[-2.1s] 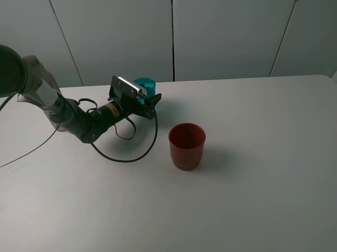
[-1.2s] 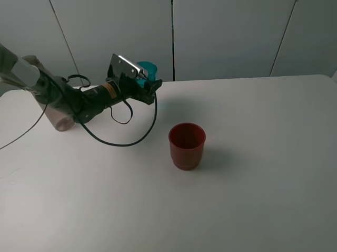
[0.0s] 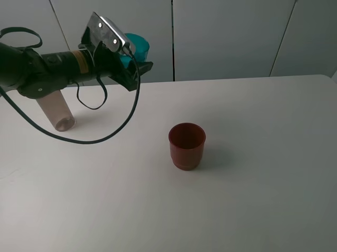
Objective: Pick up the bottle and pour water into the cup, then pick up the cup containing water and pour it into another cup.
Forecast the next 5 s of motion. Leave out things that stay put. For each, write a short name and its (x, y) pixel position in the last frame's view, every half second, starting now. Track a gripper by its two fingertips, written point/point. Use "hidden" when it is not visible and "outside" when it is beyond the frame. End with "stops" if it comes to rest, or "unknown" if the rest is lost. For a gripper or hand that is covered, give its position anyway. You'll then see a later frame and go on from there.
teal translucent cup: (133, 54) (149, 69) (158, 78) (160, 79) (159, 86) (159, 94) (158, 99) (158, 103) (158, 107) (157, 110) (160, 108)
black robot gripper: (152, 65)/(126, 50) (165, 85)/(144, 58) (172, 98)/(155, 65) (173, 100)/(157, 65) (171, 107)/(158, 70) (169, 115)/(159, 78) (167, 119)/(160, 83) (165, 122)/(159, 86) (164, 125)/(160, 89) (162, 128)/(160, 92) (163, 126)/(163, 90)

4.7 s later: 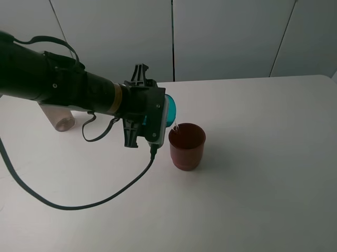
teal translucent cup: (157, 110) (162, 106) (164, 109) (166, 107) (167, 104) (169, 102) (173, 102) (178, 101) (180, 100) (180, 92) (163, 90)
black robot gripper: (162, 128)/(160, 92) (165, 124)/(166, 88) (164, 126)/(170, 91) (164, 123)/(172, 90) (165, 120)/(174, 88) (165, 118)/(177, 87) (168, 116)/(183, 88) (170, 115)/(189, 88) (173, 113)/(190, 86) (181, 107)/(181, 76) (170, 99)/(161, 78)

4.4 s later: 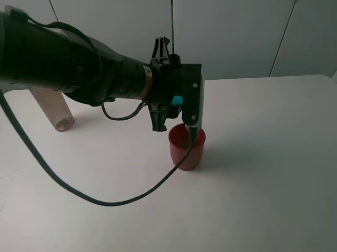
teal translucent cup: (183, 92) (167, 91) (150, 89) (134, 88) (135, 94) stops
black robot gripper: (184, 109)/(185, 75) (172, 101)/(165, 77) (160, 93)/(145, 80) (148, 85)/(126, 82) (148, 92)/(126, 89) (149, 96)/(122, 91) (149, 90)/(117, 84) (144, 78)/(111, 72) (135, 60)/(97, 54) (107, 37)/(63, 28) outside

